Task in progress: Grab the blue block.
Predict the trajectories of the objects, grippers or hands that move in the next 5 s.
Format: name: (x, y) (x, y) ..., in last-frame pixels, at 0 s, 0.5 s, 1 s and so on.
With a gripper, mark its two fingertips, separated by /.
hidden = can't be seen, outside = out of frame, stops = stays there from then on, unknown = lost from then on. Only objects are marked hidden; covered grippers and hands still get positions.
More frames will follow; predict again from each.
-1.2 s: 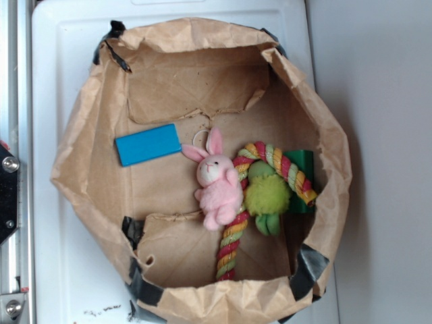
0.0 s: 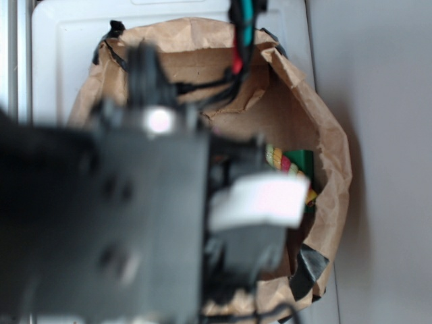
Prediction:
black robot gripper: (186, 297)/(186, 216) (162, 206)/(162, 124) (138, 192)/(136, 111) (133, 191)/(132, 111) (150, 187)/(146, 109) (161, 176)/(156, 104) (158, 175)/(151, 105) (158, 176)/(149, 109) (158, 177)/(146, 112) (156, 179)/(141, 115) (156, 182)/(139, 117)

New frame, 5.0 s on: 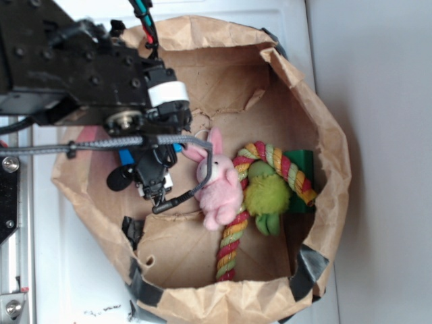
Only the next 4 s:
blue block: (149, 144) (149, 144) (149, 144) (149, 144) (149, 144) (145, 145) (138, 136) (129, 119) (126, 123)
black robot gripper: (156, 182)/(139, 117) (169, 177)/(153, 115) (181, 176)/(165, 115) (171, 177)/(156, 117) (161, 178)/(146, 120) (153, 168)/(142, 125) (145, 154)/(135, 119) (136, 140)/(126, 100) (132, 146)/(124, 101)

